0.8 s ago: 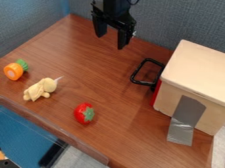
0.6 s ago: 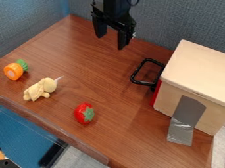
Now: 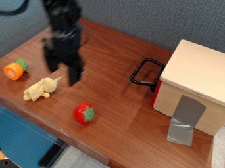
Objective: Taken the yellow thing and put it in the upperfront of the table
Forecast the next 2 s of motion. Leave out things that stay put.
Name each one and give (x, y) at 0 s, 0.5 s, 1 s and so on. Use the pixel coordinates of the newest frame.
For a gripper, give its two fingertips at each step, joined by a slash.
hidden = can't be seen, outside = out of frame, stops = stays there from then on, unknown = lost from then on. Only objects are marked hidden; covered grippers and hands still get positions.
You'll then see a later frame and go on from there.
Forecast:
yellow plush toy: (41, 89) (42, 89) (47, 87) (69, 67) (85, 52)
black robot gripper: (52, 72)/(72, 85) (27, 85)/(47, 96) (32, 92)/(43, 98) (55, 73)/(62, 77) (73, 59)/(79, 62)

